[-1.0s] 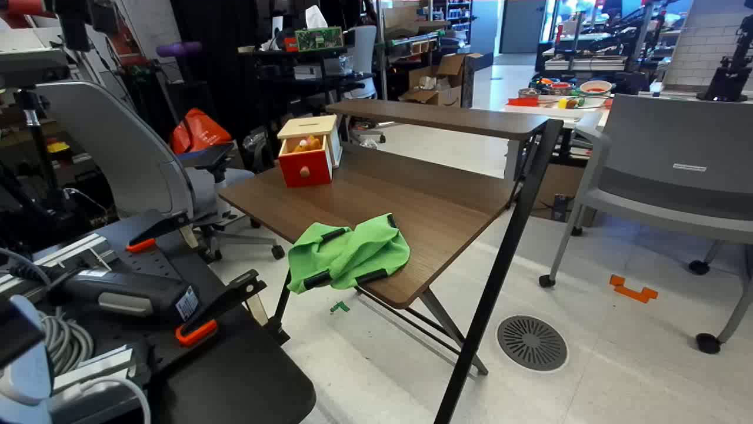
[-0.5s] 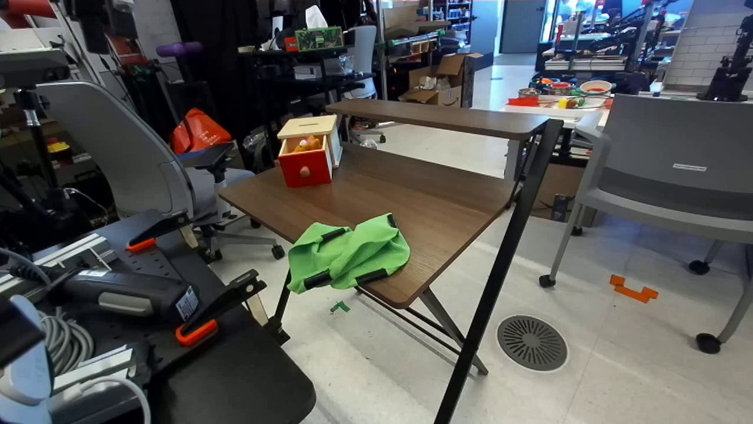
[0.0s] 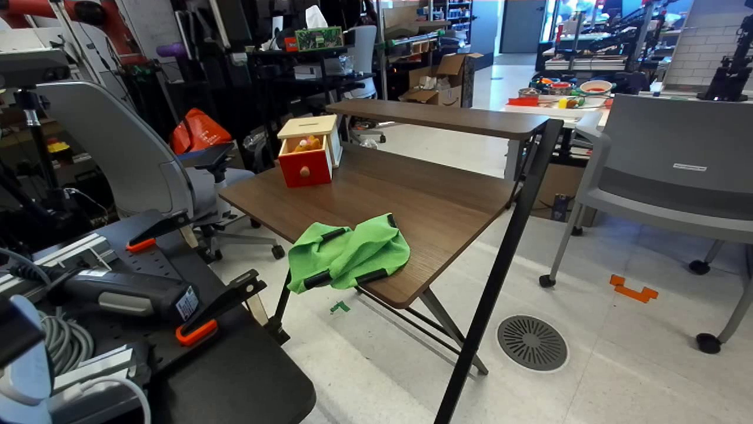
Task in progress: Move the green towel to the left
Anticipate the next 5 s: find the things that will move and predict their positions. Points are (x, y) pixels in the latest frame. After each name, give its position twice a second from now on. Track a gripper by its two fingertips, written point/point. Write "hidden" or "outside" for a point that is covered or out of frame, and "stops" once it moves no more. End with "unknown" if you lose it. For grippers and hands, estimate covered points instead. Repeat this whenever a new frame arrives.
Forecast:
green towel: (348, 252) (348, 252) (348, 252) (348, 252) (348, 252) (348, 252) (350, 255) (353, 256) (358, 252) (363, 225) (368, 198)
gripper: (242, 84)/(219, 87) (315, 140)/(294, 134) (352, 199)/(334, 184) (366, 266)/(353, 241) (378, 283)/(366, 256) (379, 280)/(371, 255) (376, 283)/(373, 265) (376, 284)/(376, 280) (389, 252)/(389, 250) (402, 149)/(401, 147) (374, 165)/(373, 163)

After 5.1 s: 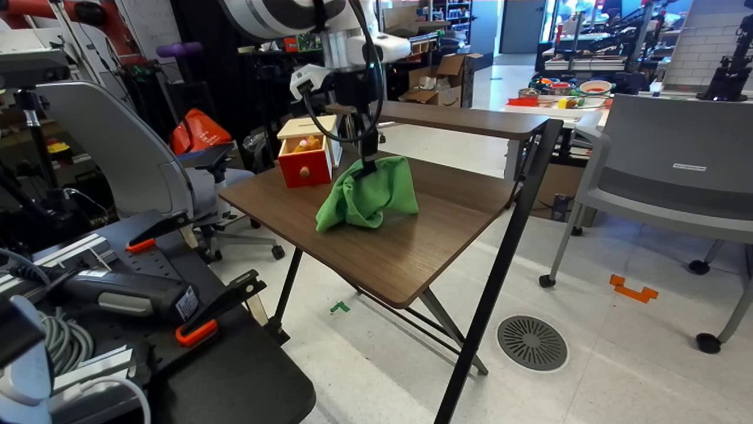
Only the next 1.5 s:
green towel: (368, 194) (362, 206) (351, 211) (351, 213)
gripper: (371, 171)/(370, 169) (357, 198)/(357, 196) (352, 212)/(350, 206) (374, 162)/(365, 148)

